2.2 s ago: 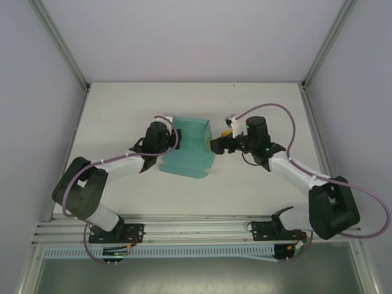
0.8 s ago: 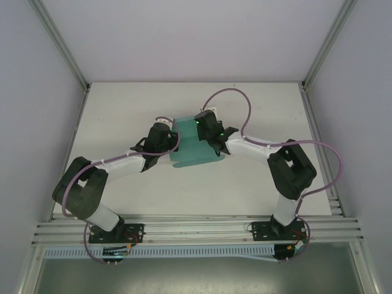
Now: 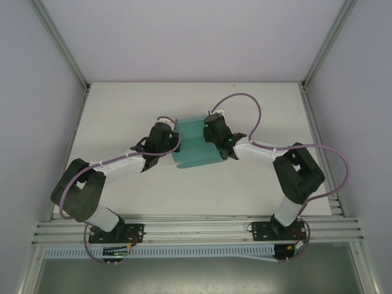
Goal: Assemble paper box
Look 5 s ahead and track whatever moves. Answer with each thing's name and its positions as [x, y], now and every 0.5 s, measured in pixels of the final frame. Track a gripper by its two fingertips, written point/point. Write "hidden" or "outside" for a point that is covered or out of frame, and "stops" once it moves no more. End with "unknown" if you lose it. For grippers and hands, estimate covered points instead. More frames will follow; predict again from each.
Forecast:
teal paper box: [198, 141] [197, 140] [200, 140] [199, 141] [195, 143] [193, 147] [190, 155] [192, 157] [196, 154] stops
robot's left gripper: [177, 133]/[177, 133] [176, 132]/[177, 132] [178, 131]/[179, 131] [180, 131]/[181, 131] [176, 131]/[177, 131] [184, 130]/[184, 130] [188, 142]/[188, 142] [186, 143]/[186, 144] [190, 137]/[194, 146] [193, 128]/[202, 146] [150, 104]/[173, 110]
robot's right gripper: [210, 126]/[215, 125] [209, 126]/[211, 126] [214, 124]/[215, 124] [215, 124]/[216, 124] [201, 123]/[218, 119] [224, 124]/[244, 123] [239, 135]/[260, 136] [239, 140]/[260, 141] [238, 141]/[259, 142] [234, 143]/[255, 142] [212, 129]/[223, 119]

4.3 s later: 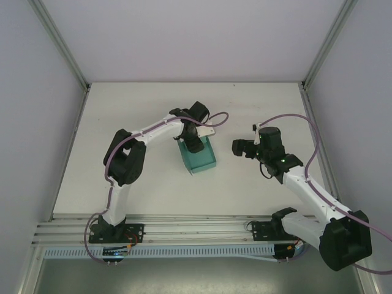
teal paper box: [197, 154] [197, 153] [197, 152] [197, 151] [186, 140] [192, 132] [194, 132] [198, 128] [199, 124] [200, 121] [203, 119]
robot's left gripper: [193, 134]/[198, 146] [180, 110]/[197, 125] [132, 133]/[154, 131] [130, 138]/[152, 134] [131, 139]/[152, 135] [131, 139]/[152, 135] [131, 140]/[153, 136] [136, 141]/[157, 138] [172, 126]/[186, 126] [185, 122]/[195, 123] [191, 115]/[202, 119]
robot's right gripper: [236, 142]/[257, 141] [224, 144]/[242, 138] [196, 130]/[199, 117] [195, 140]/[195, 133] [200, 137]/[200, 137] [209, 134]/[209, 134] [212, 137]/[212, 137] [214, 139]/[215, 139] [202, 123]/[202, 123] [198, 123]/[199, 122] [207, 120]/[208, 120]

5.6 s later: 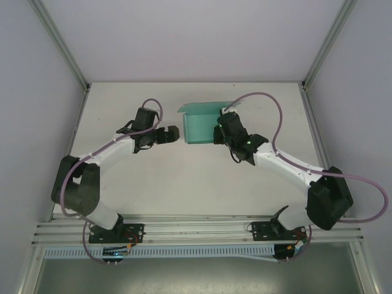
teal paper box: [207, 123] [205, 135] [203, 135] [202, 135] [201, 135] [201, 136] [202, 133] [201, 129] [200, 126] [198, 125] [197, 131]
robot's left gripper: [158, 135]/[176, 132] [142, 140]/[163, 136] [146, 138]/[166, 136] [156, 122]/[176, 125] [179, 111]/[188, 121] [183, 117]/[186, 123] [185, 119]/[185, 119] [187, 106]/[187, 106] [184, 106]/[184, 106] [185, 110]/[185, 110] [183, 116]/[183, 116]
robot's right gripper: [220, 126]/[221, 126] [220, 147]/[221, 147] [214, 145]/[223, 145] [213, 126]/[234, 122] [215, 122]/[225, 110] [219, 125]/[223, 120] [222, 122]/[223, 122] [222, 109]/[222, 109] [214, 112]/[214, 112] [213, 113]/[213, 113] [212, 117]/[212, 117]

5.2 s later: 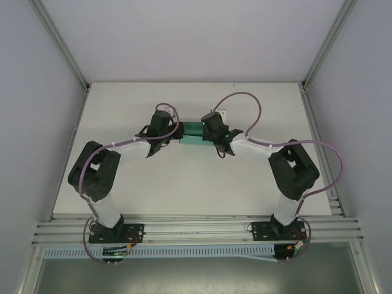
teal paper box: [197, 133] [197, 139] [195, 143] [193, 144] [194, 145] [196, 145] [195, 144] [194, 143] [200, 139] [215, 136] [221, 138]
robot's left gripper: [183, 125]/[183, 125] [180, 136]/[190, 136] [159, 134]/[178, 129] [170, 137]/[183, 131] [179, 138]/[185, 135] [181, 137]/[183, 136] [180, 137]/[181, 136] [178, 137]/[179, 136] [169, 124]/[184, 126] [197, 118]/[207, 140] [205, 123]/[209, 147]
robot's right gripper: [212, 127]/[212, 127] [213, 132]/[213, 132] [212, 136]/[213, 136] [209, 143]/[212, 142] [206, 153]/[221, 148] [221, 143]/[242, 142] [208, 136]/[224, 139] [199, 137]/[205, 141] [205, 130]/[209, 133] [225, 130]/[228, 137] [229, 131]/[231, 139]

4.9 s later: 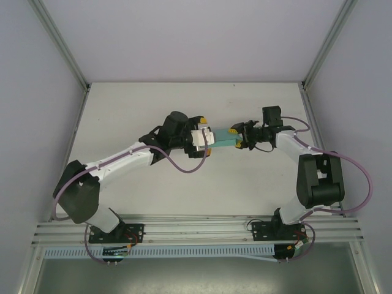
teal paper box: [221, 138] [220, 137] [220, 137] [220, 141] [217, 147] [212, 149] [207, 151] stops
robot's left gripper: [206, 122]/[210, 146] [204, 125]/[207, 147] [205, 131]/[206, 141] [204, 133]/[205, 143] [198, 147]/[198, 156] [193, 148]/[193, 156] [193, 149]/[194, 156] [193, 148]/[194, 156] [195, 145]/[196, 152] stops
robot's right gripper: [229, 131]/[231, 139] [228, 129]/[230, 138] [227, 129]/[229, 138] [227, 121]/[233, 141] [253, 110]/[268, 118] [231, 130]/[245, 125] [218, 142]/[229, 135] [225, 140]/[225, 140] [224, 135]/[224, 135] [223, 138]/[223, 138] [224, 140]/[224, 140]

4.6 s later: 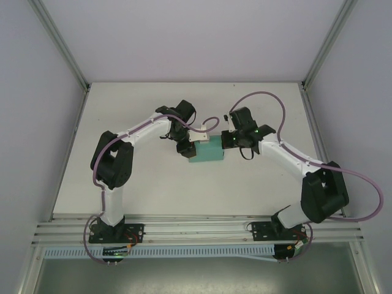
teal paper box: [206, 149] [206, 149] [205, 148] [205, 148] [205, 147] [205, 148] [206, 150] [207, 152] [207, 154] [210, 154] [214, 154]
robot's left gripper: [193, 146]/[195, 153] [193, 143]/[196, 155] [189, 129]/[197, 147] [185, 131]/[189, 137] [184, 137]/[186, 140] [186, 137]/[186, 137] [188, 143]/[188, 143] [189, 144]/[189, 144] [189, 146]/[189, 146] [193, 149]/[193, 149] [197, 147]/[197, 147]
robot's right gripper: [223, 138]/[223, 138] [225, 140]/[225, 140] [225, 141]/[225, 141] [224, 140]/[224, 140] [223, 139]/[223, 139] [223, 139]/[223, 139] [225, 142]/[225, 142] [224, 144]/[224, 144] [224, 146]/[224, 146] [224, 149]/[228, 150] [225, 137]/[239, 140]

